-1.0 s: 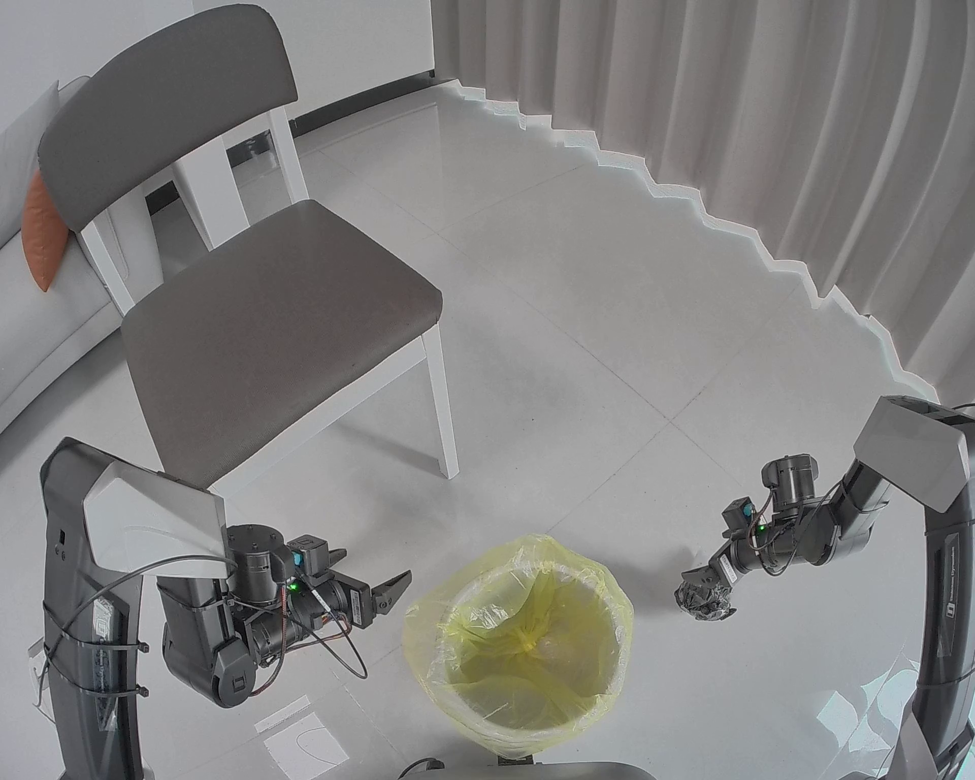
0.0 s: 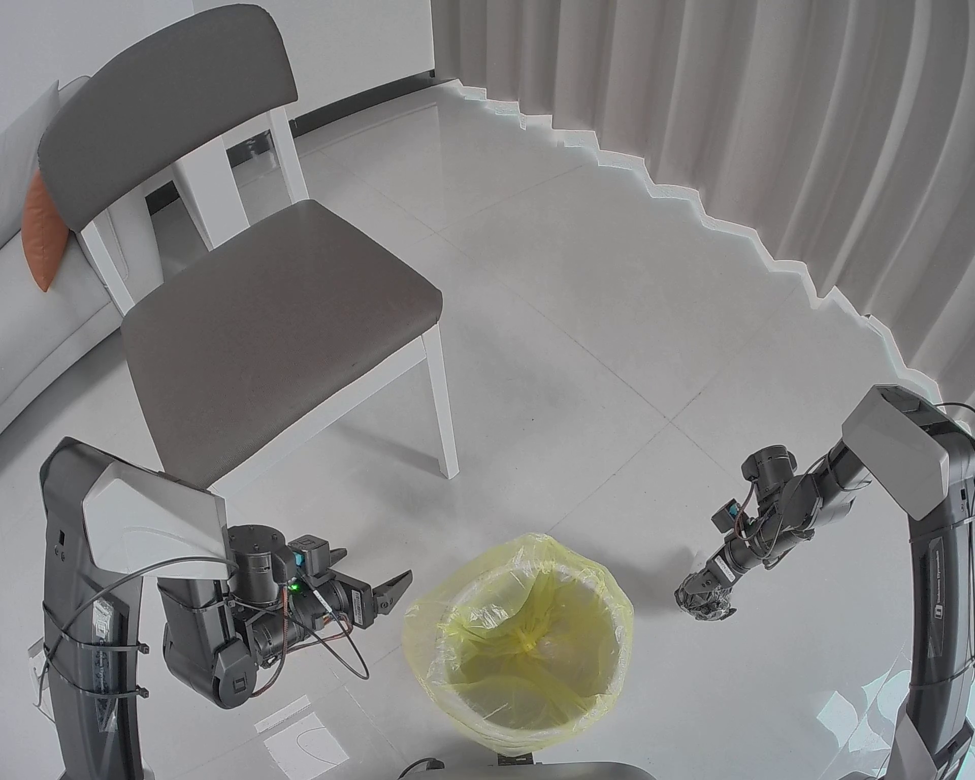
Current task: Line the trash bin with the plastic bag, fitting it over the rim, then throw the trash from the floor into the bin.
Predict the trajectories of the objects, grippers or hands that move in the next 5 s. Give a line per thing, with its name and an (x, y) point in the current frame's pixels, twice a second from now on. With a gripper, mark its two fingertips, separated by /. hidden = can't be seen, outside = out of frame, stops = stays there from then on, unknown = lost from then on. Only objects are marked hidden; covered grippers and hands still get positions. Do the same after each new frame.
crumpled black plastic bag: (704, 596) (704, 595) (706, 590) (701, 571) (686, 530) (655, 525) (585, 583) (554, 618) (541, 650) (524, 663) (526, 672)
robot's left gripper: (348, 556)/(410, 579) (350, 556)/(412, 580) (349, 558)/(412, 581) (348, 558)/(410, 581) (340, 561)/(402, 582) (336, 564)/(398, 584) (332, 558)/(395, 577) (330, 549)/(393, 568) stops
robot's right gripper: (689, 587)/(725, 552) (713, 571)/(714, 569) (727, 570)/(728, 568) (739, 537)/(741, 535) (721, 494)/(722, 491) (676, 486)/(677, 481) (619, 544)/(620, 539) (572, 611)/(573, 606) (547, 644)/(548, 640) (535, 659)/(535, 656) (528, 663)/(529, 660)

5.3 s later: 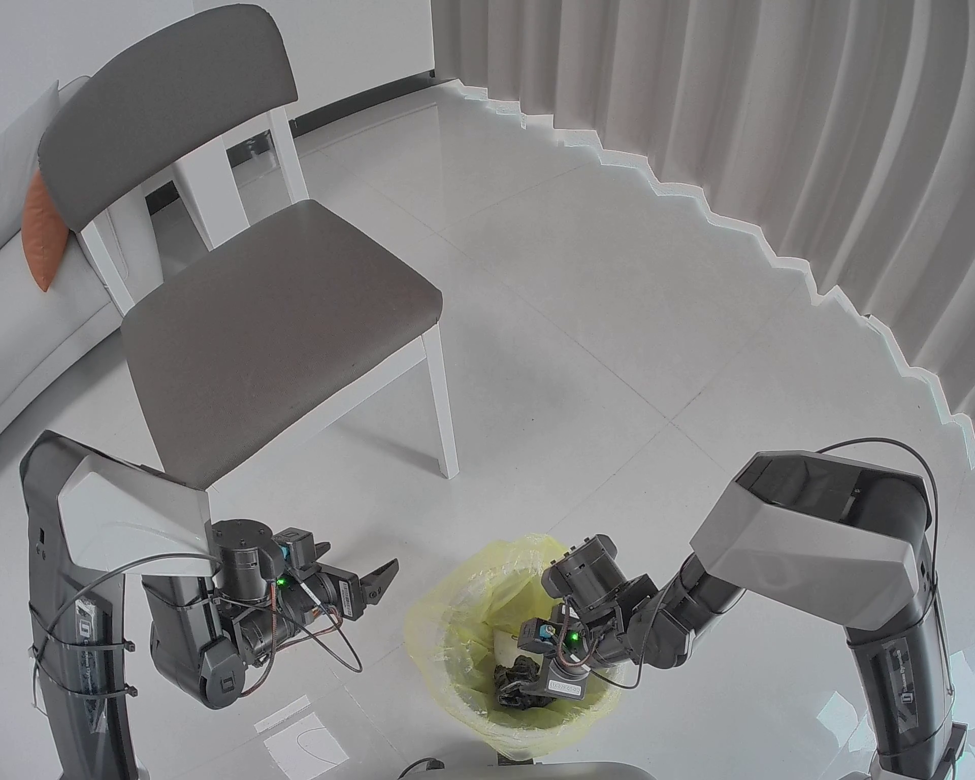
robot's left gripper: (332, 549)/(397, 568) (340, 554)/(405, 575) (351, 578)/(418, 606) (348, 572)/(418, 613) (255, 511)/(332, 555) (154, 565)/(228, 613) (68, 633)/(130, 691) (49, 648)/(108, 687) (49, 658)/(112, 687) (39, 657)/(103, 682) (52, 661)/(121, 693)
robot's right gripper: (524, 685)/(533, 641) (526, 694)/(542, 626) (576, 628)/(619, 560) (699, 535)/(761, 481) (822, 507)/(887, 470) (915, 545)/(969, 516) (965, 630)/outside (951, 635)/outside (915, 664)/(965, 613) (923, 650)/(973, 619) (918, 655)/(970, 619)

